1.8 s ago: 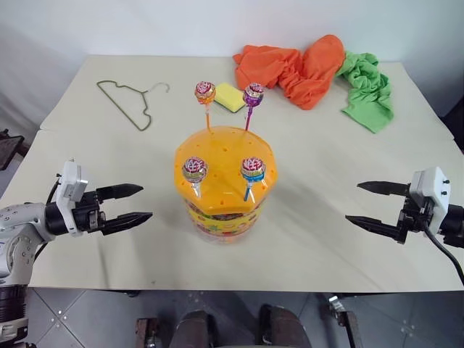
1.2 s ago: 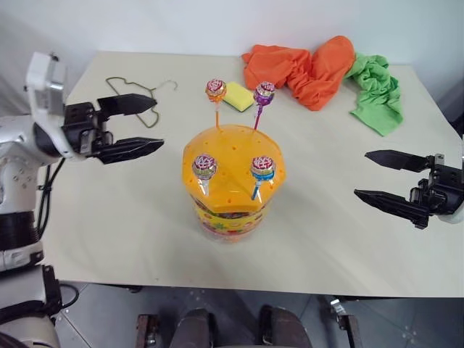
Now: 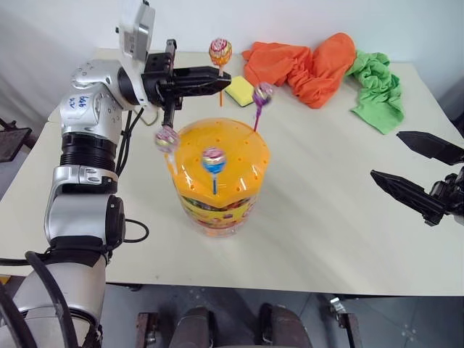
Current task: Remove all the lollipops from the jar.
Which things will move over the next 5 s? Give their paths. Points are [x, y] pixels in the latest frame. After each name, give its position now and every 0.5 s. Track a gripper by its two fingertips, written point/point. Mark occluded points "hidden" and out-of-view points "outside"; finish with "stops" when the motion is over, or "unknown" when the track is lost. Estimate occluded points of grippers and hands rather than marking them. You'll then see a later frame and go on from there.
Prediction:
orange lollipop: [220, 64] [140, 97] [86, 172] [79, 193] stops
pale pink lollipop with white stick: [168, 146] [158, 150] [165, 148] [166, 147] [166, 147] [167, 146] [170, 141] [167, 109] [141, 71] [125, 91] [123, 145]
purple lollipop: [262, 102] [252, 102] [259, 102] stops
blue lollipop: [214, 165] [205, 168] [211, 165] [211, 165] [211, 164] [213, 165] [215, 164] [208, 160] [203, 158] stops
left gripper: [230, 75]/[231, 80] [146, 106]/[147, 110] [87, 176]/[89, 180] [90, 167]/[93, 171] [128, 135]/[128, 163] [172, 126]/[165, 171] [191, 137]/[184, 167] [191, 123]/[189, 134] [158, 88]/[160, 93] [135, 103]/[136, 107] [130, 152]/[131, 155]
right gripper: [396, 134]/[370, 173] [378, 129]/[356, 166] [357, 129]/[340, 166] [351, 130]/[336, 167] [354, 131]/[340, 169] [343, 153]/[337, 203] [338, 155]/[333, 214] [343, 146]/[335, 204] [350, 145]/[341, 199] [351, 141]/[341, 193] [345, 137]/[335, 187]

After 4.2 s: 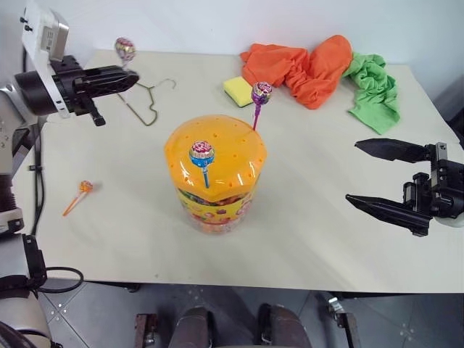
orange lollipop: [80, 194] [80, 194] [80, 194] [80, 194] [79, 194] [77, 195] [74, 198] [72, 199] [70, 201] [70, 201] [73, 198]
pale pink lollipop with white stick: [125, 58] [124, 112] [123, 167] [144, 167] [152, 149] [147, 132] [142, 126] stops
purple lollipop: [261, 101] [261, 101] [262, 102] [263, 102] [262, 101] [260, 101] [277, 100] [311, 100] [344, 99] [361, 152] [368, 181]
blue lollipop: [202, 159] [204, 158] [205, 158] [206, 158] [205, 157] [203, 157] [207, 160] [215, 162] [223, 165] [224, 164] [227, 164]
left gripper: [138, 74]/[139, 78] [133, 123]/[134, 127] [128, 171]/[129, 175] [127, 152]/[130, 157] [128, 103]/[143, 125] [131, 113]/[129, 152] [132, 124]/[125, 166] [126, 128]/[120, 170] [121, 131]/[115, 173] [119, 123]/[114, 166] [121, 112]/[115, 155]
right gripper: [355, 144]/[345, 196] [349, 140]/[339, 190] [343, 135]/[333, 184] [349, 129]/[335, 178] [336, 130]/[320, 180] [288, 103]/[276, 147] [286, 103]/[278, 135] [311, 109]/[308, 128] [337, 115]/[338, 122] [361, 167]/[356, 171] [377, 198]/[362, 204]

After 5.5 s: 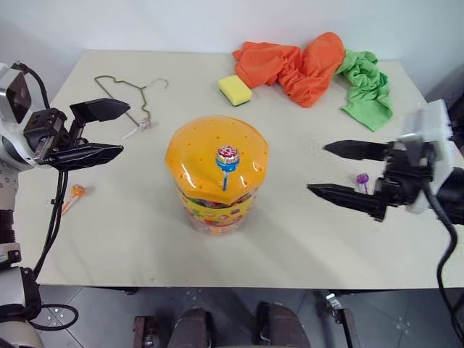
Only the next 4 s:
blue lollipop: [227, 163] [225, 164] [237, 130] [257, 90] [347, 71] [388, 149] [409, 194] [411, 196] [412, 197]
candy jar with orange lid: [217, 173] [216, 173] [218, 170] [222, 165] [225, 175] [227, 174] stops
left gripper: [131, 107]/[124, 148] [134, 109]/[127, 150] [134, 112]/[127, 153] [133, 112]/[125, 154] [138, 115]/[130, 157] [141, 129]/[134, 167] [144, 140]/[139, 175] [147, 153]/[149, 182] [150, 164]/[157, 188]
right gripper: [323, 147]/[307, 186] [238, 162]/[241, 217] [230, 139]/[233, 174] [233, 110]/[234, 115] [323, 90]/[322, 94] [374, 161]/[374, 164] [398, 203]/[395, 208] [363, 205]/[356, 224] [336, 207]/[325, 236]

